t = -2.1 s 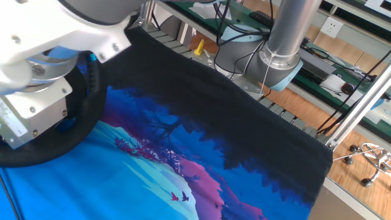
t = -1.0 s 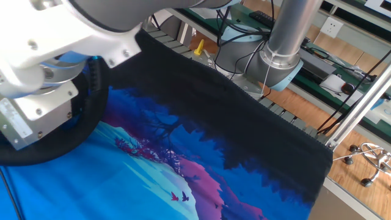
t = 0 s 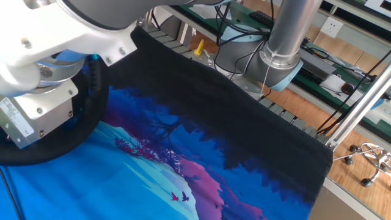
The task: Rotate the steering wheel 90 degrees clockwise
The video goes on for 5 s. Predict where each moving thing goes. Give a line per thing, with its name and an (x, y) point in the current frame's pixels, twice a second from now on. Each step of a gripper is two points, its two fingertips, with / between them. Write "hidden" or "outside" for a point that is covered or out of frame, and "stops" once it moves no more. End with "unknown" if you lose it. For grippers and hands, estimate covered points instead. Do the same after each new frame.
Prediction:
robot gripper: (0, 104)/(3, 108) (1, 102)/(4, 106) (2, 100)/(5, 104) (1, 100)/(5, 104) (2, 96)/(6, 101) (11, 105)/(16, 109) (8, 124)/(12, 128) (0, 132)/(3, 136) (0, 136)/(3, 139) (0, 137)/(3, 141) (1, 126)/(5, 129)

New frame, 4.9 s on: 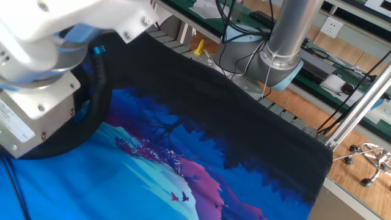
robot gripper: (0, 127)/(3, 131) (7, 120)/(11, 124) (42, 114)/(47, 118) (86, 94)/(90, 98) (93, 89)/(98, 92) (95, 89)/(100, 92) (97, 89)/(102, 92) (100, 97)/(105, 101) (100, 97)/(106, 100) (91, 87)/(96, 89) (87, 83)/(92, 85)

